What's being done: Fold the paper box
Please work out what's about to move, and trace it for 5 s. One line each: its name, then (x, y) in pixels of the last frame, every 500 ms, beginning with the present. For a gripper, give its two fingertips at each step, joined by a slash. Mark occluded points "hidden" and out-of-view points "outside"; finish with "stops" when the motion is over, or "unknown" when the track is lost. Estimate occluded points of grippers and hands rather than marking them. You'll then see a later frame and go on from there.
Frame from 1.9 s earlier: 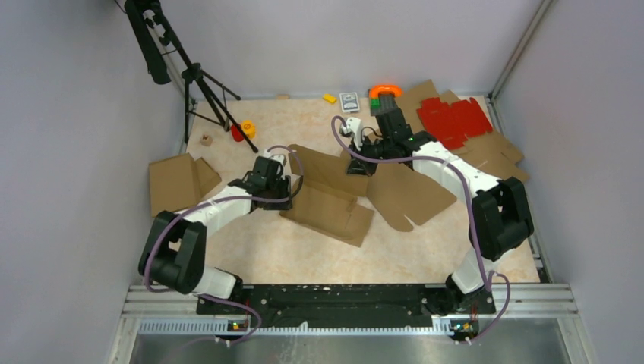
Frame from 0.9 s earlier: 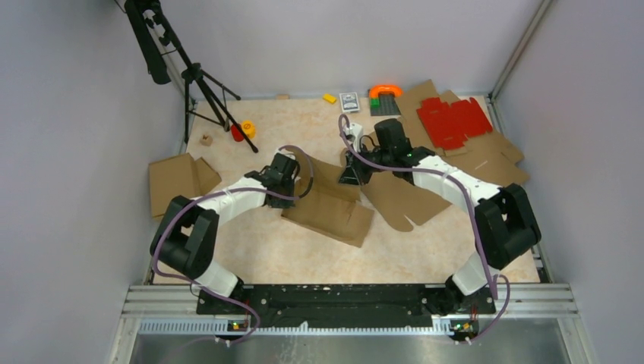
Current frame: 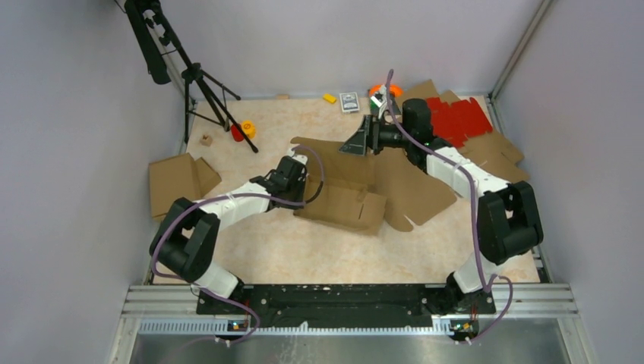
robot's left gripper: (298, 204)/(298, 204) (296, 204)/(296, 204) (291, 208)/(291, 208) (291, 211)/(291, 211) (287, 213)/(295, 213) (302, 205)/(313, 207) (362, 218)/(374, 227) (364, 221)/(373, 228) (361, 221)/(368, 224) (347, 219)/(349, 219) (356, 222)/(368, 230)
robot's right gripper: (339, 149)/(347, 147) (363, 144)/(380, 146) (385, 198)/(400, 201) (370, 212)/(377, 214) (370, 214)/(370, 214) stops

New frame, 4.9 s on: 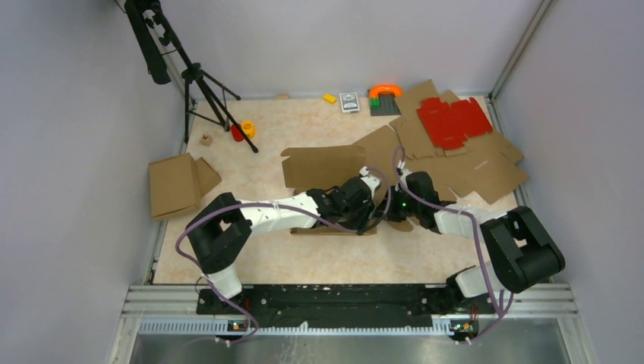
robot's left gripper: (355, 221)/(366, 228) (368, 234)/(369, 236) (362, 226)/(363, 226) (352, 220)/(356, 222) (343, 216)/(355, 220) (298, 199)/(315, 200) (290, 213)/(297, 213) (295, 215)/(295, 215) stops
robot's right gripper: (371, 215)/(372, 215) (371, 216)/(372, 216) (371, 216)/(371, 217) (371, 216)/(371, 216) (372, 216)/(372, 216) (374, 213)/(374, 213) (372, 213)/(372, 213) (364, 209)/(364, 209) (351, 211)/(359, 211) stops

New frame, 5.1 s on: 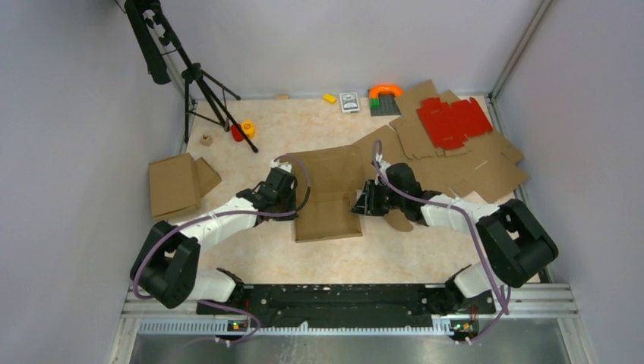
robot's right gripper: (351, 211)/(355, 211) (353, 211)/(355, 211) (356, 215)/(356, 215) (354, 213)/(360, 212) (367, 212)/(372, 211) (373, 209)/(382, 211) (374, 215)/(381, 217) (366, 219)/(371, 221) (358, 215)/(365, 216) (355, 216)/(364, 216) (361, 216)/(365, 215)

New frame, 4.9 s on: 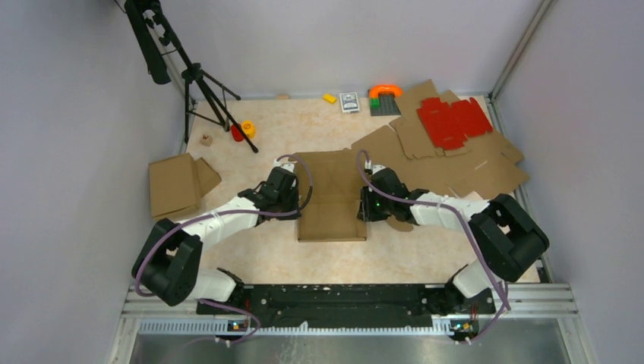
brown cardboard box: (331, 195) (333, 194) (332, 193) (332, 192) (333, 194) (334, 197) (333, 196) (333, 196) (332, 196) (336, 202) (340, 207)
robot's left gripper: (299, 214)/(299, 214) (301, 215)/(301, 215) (303, 215)/(303, 215) (303, 215)/(303, 215) (303, 216)/(303, 216) (301, 216)/(301, 216) (292, 216)/(301, 215) (304, 225)/(304, 225) (326, 268)/(326, 268) (327, 250)/(327, 250) (332, 238)/(332, 238)
robot's right gripper: (359, 216)/(365, 215) (366, 213)/(368, 212) (367, 209)/(368, 208) (369, 205)/(371, 204) (368, 206)/(373, 204) (356, 206)/(370, 202) (368, 185)/(386, 183) (366, 131)/(370, 130) (336, 139)/(336, 139) (335, 174)/(336, 174) (349, 185)/(350, 185)

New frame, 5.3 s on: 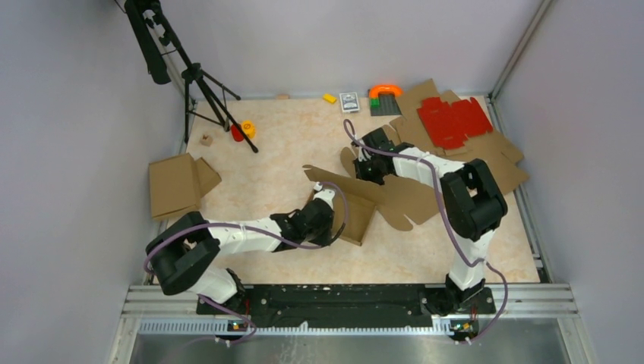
brown cardboard box: (343, 204) (344, 202) (345, 200) (346, 197) (346, 197) (345, 198) (343, 198) (344, 197) (354, 186) stops
robot's left gripper: (331, 235)/(331, 235) (331, 235)/(331, 235) (327, 236)/(329, 237) (291, 198)/(309, 200) (304, 167)/(321, 171) (320, 166)/(324, 168) (319, 173)/(319, 173) (310, 172)/(310, 172) stops
robot's right gripper: (356, 194)/(357, 194) (352, 197)/(352, 197) (359, 190)/(359, 190) (358, 187)/(358, 187) (357, 187)/(357, 187) (356, 186)/(356, 186) (360, 181)/(360, 180) (392, 174)/(404, 176) (394, 180)/(412, 175) (382, 164)/(398, 160) (381, 156)/(397, 152)

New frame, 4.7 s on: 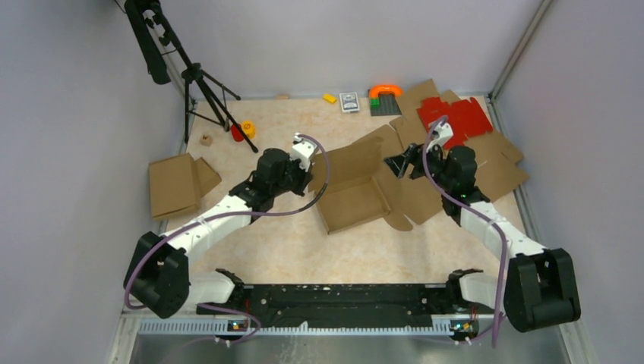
brown cardboard box: (352, 185) (351, 185) (349, 184) (347, 182) (343, 187) (343, 189) (338, 187) (341, 196) (343, 212) (345, 221) (347, 224)
robot's left gripper: (312, 176)/(312, 176) (311, 176)/(311, 176) (310, 176)/(310, 176) (308, 171)/(308, 171) (309, 171)/(309, 171) (310, 173)/(310, 173) (308, 179)/(308, 179) (310, 189)/(310, 189) (314, 198)/(314, 198) (316, 200)/(316, 200) (315, 207)/(315, 207)
robot's right gripper: (386, 158)/(402, 154) (375, 156)/(388, 148) (374, 155)/(377, 152) (371, 155)/(372, 155) (373, 166)/(375, 165) (372, 165)/(372, 165) (370, 177)/(370, 177) (372, 185)/(373, 184) (368, 200)/(385, 193) (363, 205)/(381, 190) (350, 208)/(362, 196)

